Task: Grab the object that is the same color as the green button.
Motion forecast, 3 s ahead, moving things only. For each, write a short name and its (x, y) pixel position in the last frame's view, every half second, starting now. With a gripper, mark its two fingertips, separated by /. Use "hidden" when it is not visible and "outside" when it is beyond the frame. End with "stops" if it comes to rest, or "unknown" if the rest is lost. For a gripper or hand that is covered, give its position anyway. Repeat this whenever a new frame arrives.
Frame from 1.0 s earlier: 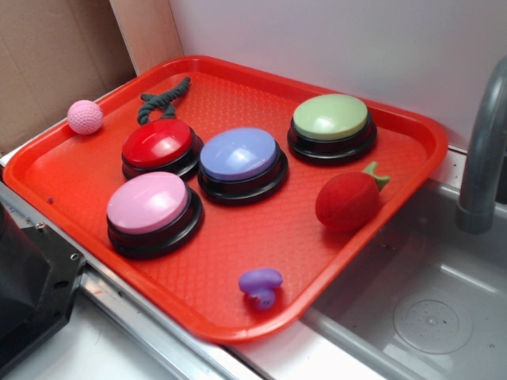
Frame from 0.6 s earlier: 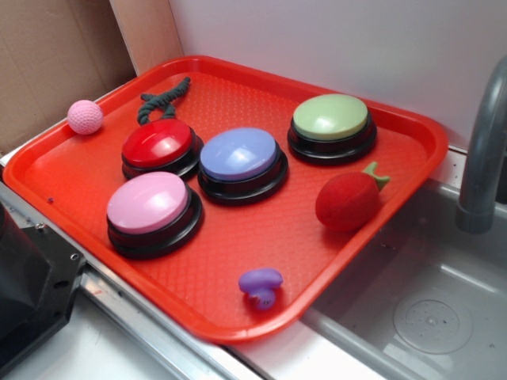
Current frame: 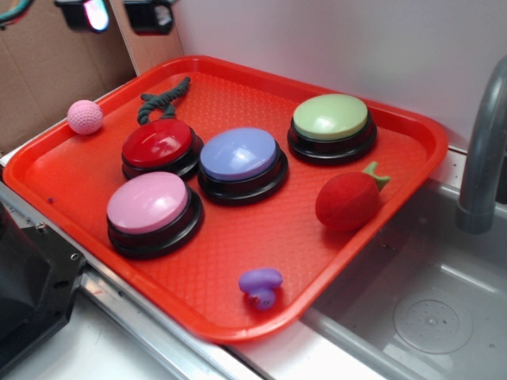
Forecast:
dark green rope: (162, 102) (162, 102) (162, 102) (161, 100) (142, 62) (141, 25) (156, 15)
pink crocheted ball: (85, 117) (87, 117) (97, 118) (104, 117) (89, 117) stops
robot's right gripper: (100, 37)/(152, 38) (96, 82)/(141, 77) (138, 125)/(180, 122) (159, 134)/(185, 135) (136, 62)/(155, 63) outside outside

